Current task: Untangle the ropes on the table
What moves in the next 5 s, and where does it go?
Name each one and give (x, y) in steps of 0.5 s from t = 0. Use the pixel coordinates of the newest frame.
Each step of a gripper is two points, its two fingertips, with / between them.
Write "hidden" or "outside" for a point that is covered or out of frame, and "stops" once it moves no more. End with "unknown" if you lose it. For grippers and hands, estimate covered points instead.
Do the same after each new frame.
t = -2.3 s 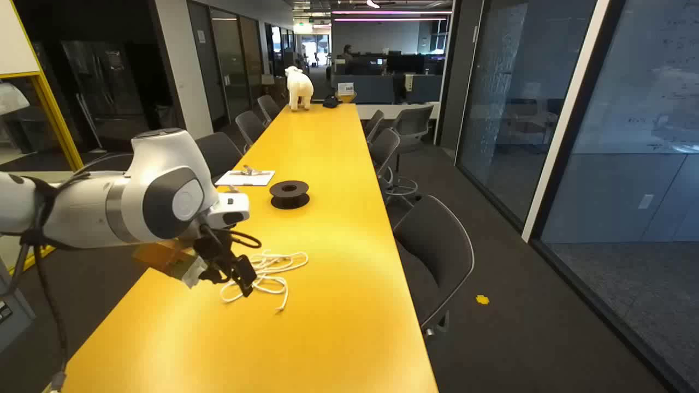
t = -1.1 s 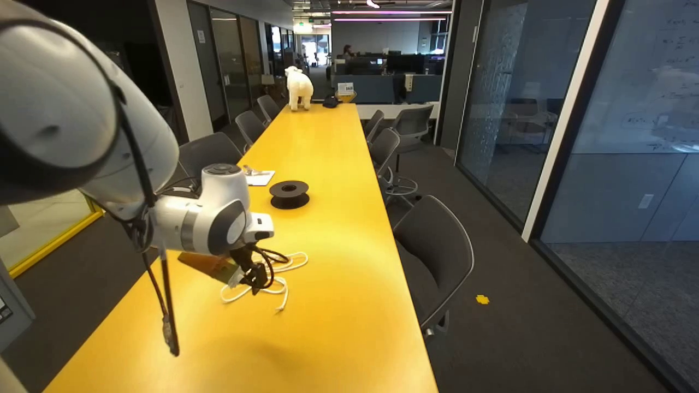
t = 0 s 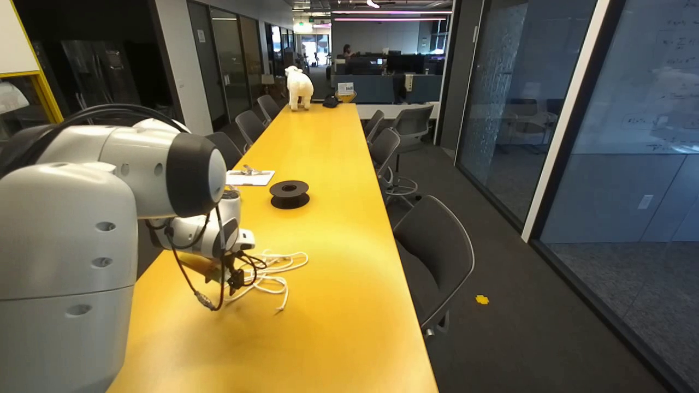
white rope: (253, 275) (253, 275) (253, 275) (253, 275) (255, 275) (256, 274) (263, 260) (268, 240) (260, 220) (287, 206) (295, 218)
gripper: (232, 293)/(209, 282) (240, 292)/(218, 283) (241, 291)/(219, 282) (238, 291)/(224, 287) (233, 290)/(232, 290) (237, 287)/(236, 286) (255, 247)/(254, 247) (259, 200)/(258, 200) (257, 151)/(257, 151) (280, 120)/(280, 119) (298, 137)/(298, 137)

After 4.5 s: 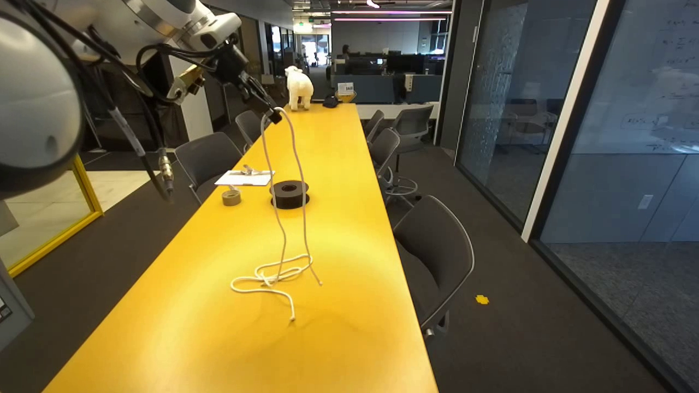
white rope: (289, 205) (296, 219) (310, 246) (319, 276) (320, 303) (305, 321) (297, 336) (316, 349) (333, 353) stops
gripper: (281, 120)/(281, 119) (300, 139)/(300, 139) (317, 174)/(317, 174) (326, 225)/(325, 224) (319, 265)/(318, 264) (277, 299)/(276, 298) (246, 332)/(245, 332) (290, 355)/(289, 355) (337, 358)/(337, 357) (350, 341)/(349, 340) (358, 341)/(347, 331)

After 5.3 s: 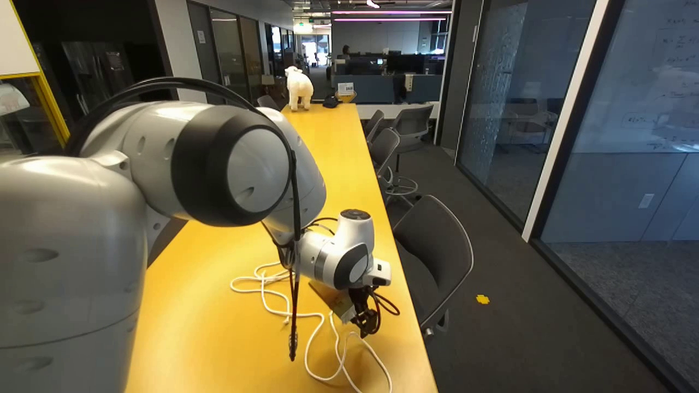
white rope: (271, 281) (271, 281) (271, 281) (271, 281) (271, 281) (271, 281) (271, 281) (271, 280) (271, 278) (272, 273) (272, 265)
gripper: (364, 335)/(347, 319) (333, 312)/(312, 297) (284, 294)/(261, 284) (264, 283)/(238, 276) (251, 284)/(227, 278) (239, 287)/(216, 281) (240, 284)/(216, 281) (240, 283)/(219, 281) (236, 279)/(228, 278) (235, 276)/(234, 276) (246, 236)/(245, 236)

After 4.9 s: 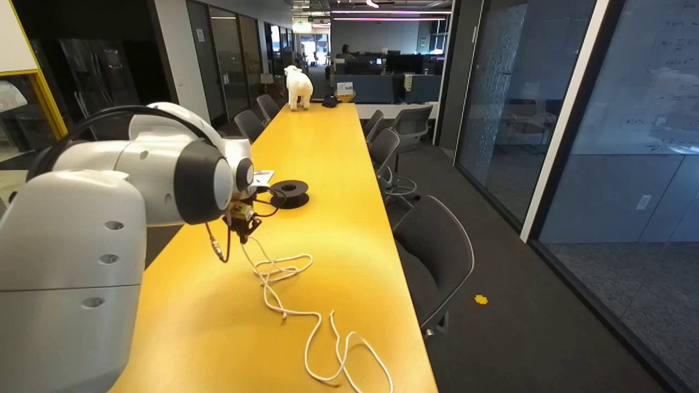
white rope: (272, 269) (268, 240) (260, 218) (246, 221) (235, 241) (230, 259) (235, 272) (234, 281) (231, 290) (228, 298) (226, 302)
gripper: (245, 243)/(244, 243) (246, 186)/(245, 186) (234, 143)/(233, 143) (210, 146)/(209, 146) (183, 182)/(182, 182) (181, 208)/(180, 208) (195, 228)/(194, 228) (200, 260)/(198, 260) (190, 280)/(189, 280) (172, 283)/(171, 283) (157, 286)/(155, 286)

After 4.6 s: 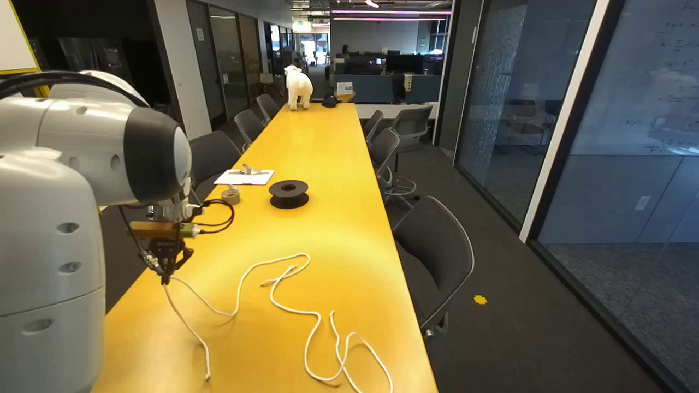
gripper: (167, 283)/(166, 283) (157, 286)/(154, 286) (170, 286)/(146, 286) (201, 271)/(168, 269) (235, 266)/(205, 267) (252, 275)/(223, 279) (269, 275)/(242, 280) (284, 283)/(257, 287) (290, 287)/(263, 291) (287, 288)/(267, 291) (280, 288)/(275, 289)

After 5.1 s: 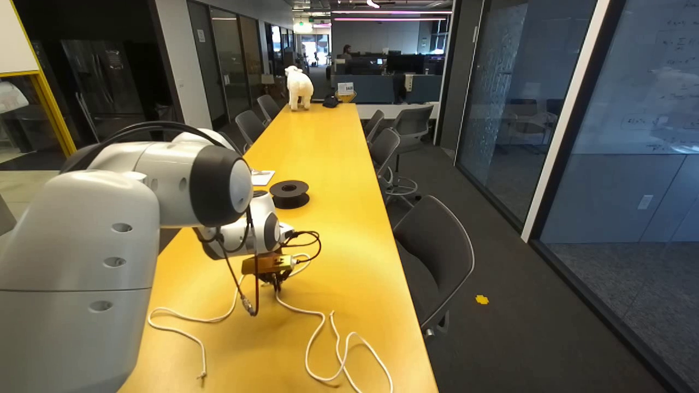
gripper: (279, 288)/(277, 288) (280, 286)/(277, 287) (265, 285)/(262, 285) (252, 295)/(249, 295) (249, 307)/(246, 307) (245, 312)/(242, 312) (260, 305)/(241, 306) (296, 292)/(268, 288) (326, 304)/(301, 295) (362, 317)/(341, 305) (371, 345)/(352, 331)

